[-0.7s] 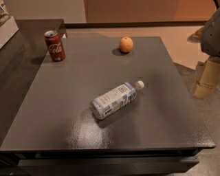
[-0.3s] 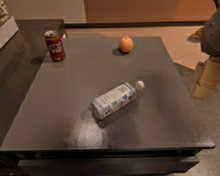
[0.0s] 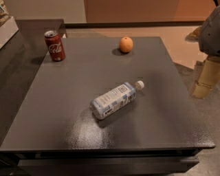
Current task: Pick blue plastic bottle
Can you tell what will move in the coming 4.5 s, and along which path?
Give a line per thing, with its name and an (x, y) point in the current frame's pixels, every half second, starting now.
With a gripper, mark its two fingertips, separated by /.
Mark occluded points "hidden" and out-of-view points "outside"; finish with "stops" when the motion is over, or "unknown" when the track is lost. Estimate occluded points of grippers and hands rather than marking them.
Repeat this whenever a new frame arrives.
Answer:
blue plastic bottle: (115, 100) (115, 100) (115, 100) (115, 100) (115, 100) (115, 100) (116, 99) (118, 95) (122, 79) (123, 62)
robot gripper: (186, 39)/(196, 98) (163, 41)/(179, 99) (140, 48)/(163, 103) (122, 58)/(150, 108) (113, 68)/(143, 113) (112, 82)/(132, 111) (114, 86)/(127, 106) (117, 81)/(128, 101) (120, 65)/(133, 86) (123, 46)/(136, 71)

